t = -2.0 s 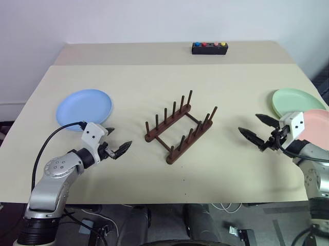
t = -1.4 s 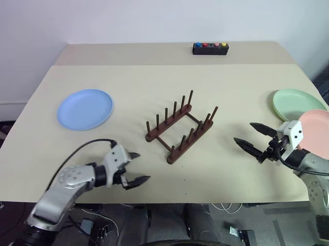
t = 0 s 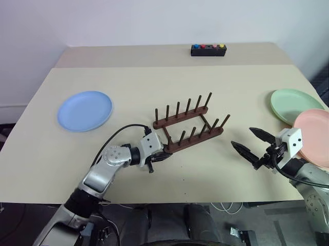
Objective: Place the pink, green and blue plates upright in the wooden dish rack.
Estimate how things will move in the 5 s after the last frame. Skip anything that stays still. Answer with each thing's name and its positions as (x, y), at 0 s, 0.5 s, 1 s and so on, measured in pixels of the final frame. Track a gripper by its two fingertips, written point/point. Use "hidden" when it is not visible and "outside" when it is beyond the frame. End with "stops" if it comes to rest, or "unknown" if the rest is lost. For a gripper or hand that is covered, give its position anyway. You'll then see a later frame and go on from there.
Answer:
wooden dish rack: (190, 126) (209, 125) (211, 126) (212, 127) (212, 126) (211, 121) (209, 114) stops
pink plate: (320, 137) (320, 137) (320, 137) (320, 137) (320, 137) (320, 137) (320, 137) (320, 137) (320, 137) (321, 130) (320, 113)
left gripper: (171, 152)/(172, 154) (180, 138)/(182, 146) (181, 132)/(183, 149) (176, 137)/(178, 151) (177, 148)/(178, 150) (184, 142)/(185, 144) (181, 133)/(182, 135) (177, 144)/(178, 146) (186, 153)/(186, 154) (187, 155)/(187, 157) (188, 155)/(188, 157)
right gripper: (231, 141)/(249, 128) (235, 152)/(253, 139) (238, 153)/(257, 140) (241, 152)/(254, 143) (242, 149)/(244, 147) (234, 141)/(236, 140) (231, 133)/(232, 131) (247, 137)/(261, 128) (283, 143)/(300, 142) (295, 142)/(297, 140) (299, 132)/(301, 130)

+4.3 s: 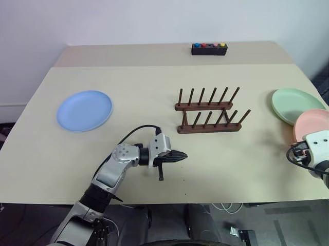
pink plate: (320, 137) (322, 120) (297, 97) (259, 71) (244, 66) (247, 72) (247, 86) (248, 95) (244, 93) (241, 92) (241, 92)
green plate: (300, 109) (300, 109) (300, 109) (300, 109) (300, 109) (300, 109) (300, 109) (300, 109) (297, 106) (301, 103) (308, 97)
left gripper: (187, 155)/(187, 157) (188, 155)/(188, 157) (186, 153)/(186, 155) (182, 150)/(182, 152) stops
right gripper: (292, 146)/(295, 144) (299, 137)/(301, 135) (284, 115)/(287, 113) (260, 87)/(263, 85) (251, 77)/(255, 75) (255, 78)/(258, 76) (257, 81)/(262, 78) (280, 79)/(291, 76) (286, 104)/(302, 97) (283, 119)/(291, 114) (286, 118)/(288, 115)

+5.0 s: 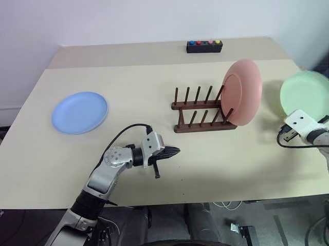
pink plate: (241, 92) (241, 92) (244, 93) (245, 93) stops
green plate: (308, 97) (301, 9) (205, 34) (215, 58) (218, 74) (218, 84) (219, 93) stops
left gripper: (180, 149)/(180, 151) (174, 140)/(174, 142) (163, 140)/(164, 142) (163, 141)/(163, 142) (163, 141)/(163, 142) (163, 141)/(164, 142) (163, 140)/(164, 142) (164, 140)/(164, 141) (134, 114)/(146, 122) (89, 96)/(106, 102) (66, 107)/(72, 107)
right gripper: (286, 118)/(288, 115) (276, 40)/(283, 36) (207, 68)/(211, 64) (216, 81)/(220, 78) (220, 90)/(224, 88) (219, 94)/(225, 88) (219, 97)/(228, 84) (220, 93)/(235, 74) (199, 100)/(211, 67) (171, 114)/(179, 80) (166, 122)/(171, 92)

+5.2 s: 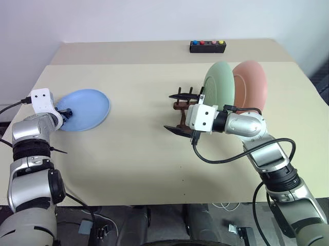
blue plate: (82, 110) (102, 98) (129, 48) (176, 50) (176, 49) (175, 47) (162, 43) (169, 51) (181, 70) (185, 80) (189, 87)
left gripper: (58, 111)/(59, 109) (76, 99)/(77, 96) (93, 42)/(95, 40) (138, 37)/(142, 36) (124, 32)/(134, 30) (61, 20)/(88, 7) (103, 84)/(125, 91) (131, 113)/(147, 128) (143, 122)/(157, 141) (146, 125)/(159, 144) (146, 126)/(159, 145)
right gripper: (163, 126)/(169, 96) (166, 124)/(172, 95) (167, 105)/(174, 74) (170, 97)/(175, 72) (173, 93)/(172, 89) (174, 93)/(172, 89) (160, 89)/(163, 84) (166, 86)/(171, 81) (178, 87)/(183, 85) (181, 87)/(188, 83) (181, 86)/(192, 78)

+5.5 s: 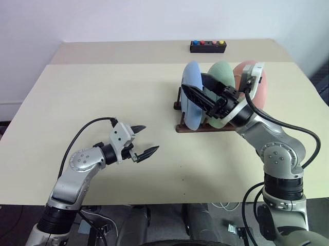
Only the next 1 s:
right gripper: (181, 85)/(196, 73) (191, 77)/(209, 60) (202, 79)/(221, 57)

